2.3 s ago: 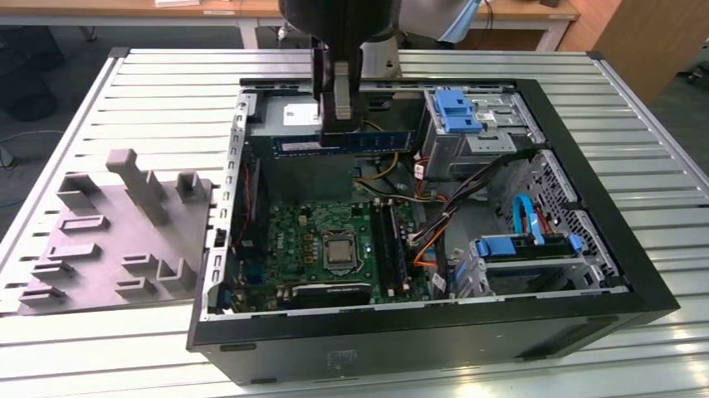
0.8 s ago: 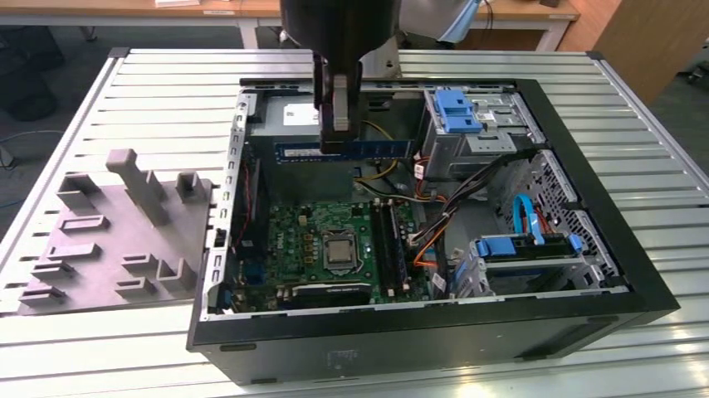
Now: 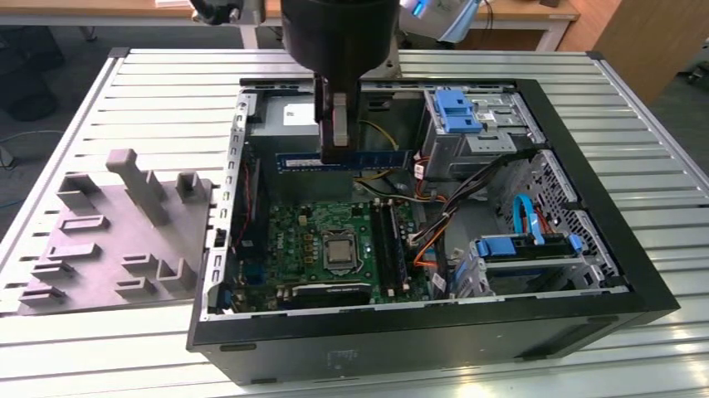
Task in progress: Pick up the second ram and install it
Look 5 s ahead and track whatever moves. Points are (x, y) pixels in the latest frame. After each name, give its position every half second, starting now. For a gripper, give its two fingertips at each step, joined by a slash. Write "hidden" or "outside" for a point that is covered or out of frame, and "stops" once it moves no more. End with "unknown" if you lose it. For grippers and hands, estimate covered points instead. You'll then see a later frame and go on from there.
blue RAM stick: (342, 160) (342, 167) (341, 172) (341, 178) (341, 184) (341, 188) (341, 191) (342, 193) stops
gripper: (337, 171)/(337, 174) (337, 177)/(337, 180) (337, 183)/(337, 186) (337, 189)/(337, 192) (338, 195)/(338, 197) (338, 200)/(338, 203) (337, 204)/(338, 206) (338, 206)/(338, 208) stops

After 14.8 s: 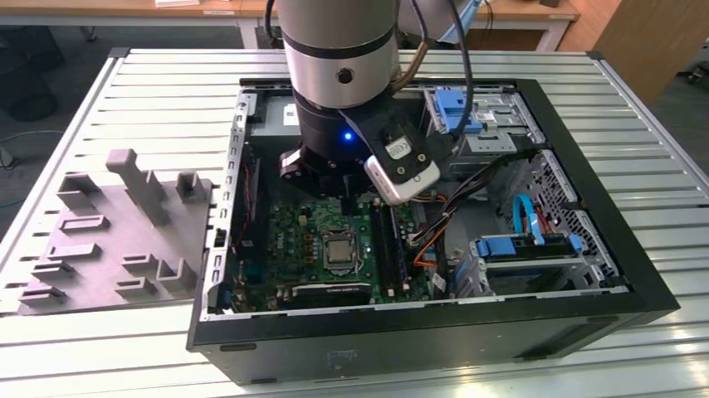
blue RAM stick: (349, 212) (349, 210) (351, 208) (358, 207) (366, 207) (369, 206) (373, 205) (376, 204) (379, 205) (382, 208) (384, 213)
gripper: (357, 224)/(354, 224) (357, 220)/(354, 221) (358, 217)/(355, 218) (365, 217)/(362, 217) (375, 216)/(372, 216) (380, 214)/(377, 215) (384, 212)/(381, 212) (384, 211)/(381, 212) (385, 213)/(382, 213) (391, 215)/(388, 216) (392, 219)/(389, 219)

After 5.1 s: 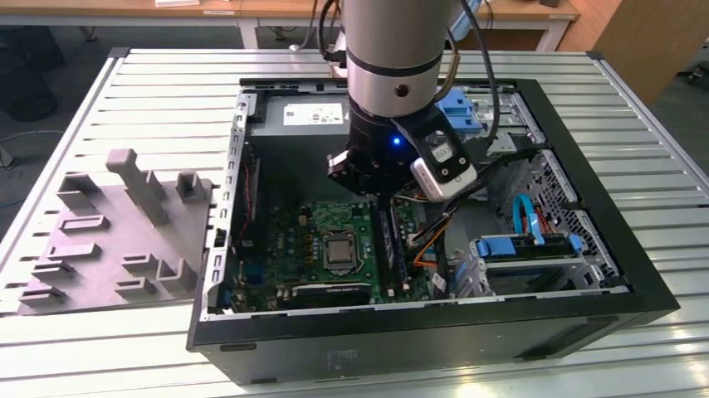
blue RAM stick: (384, 213) (385, 217) (385, 220) (385, 223) (386, 226) (386, 229) (386, 232) stops
gripper: (392, 220)/(389, 220) (391, 224)/(389, 224) (392, 227)/(390, 227) (394, 229)/(392, 229) (395, 232)/(392, 232) (395, 234)/(393, 235) (397, 236)/(394, 236) stops

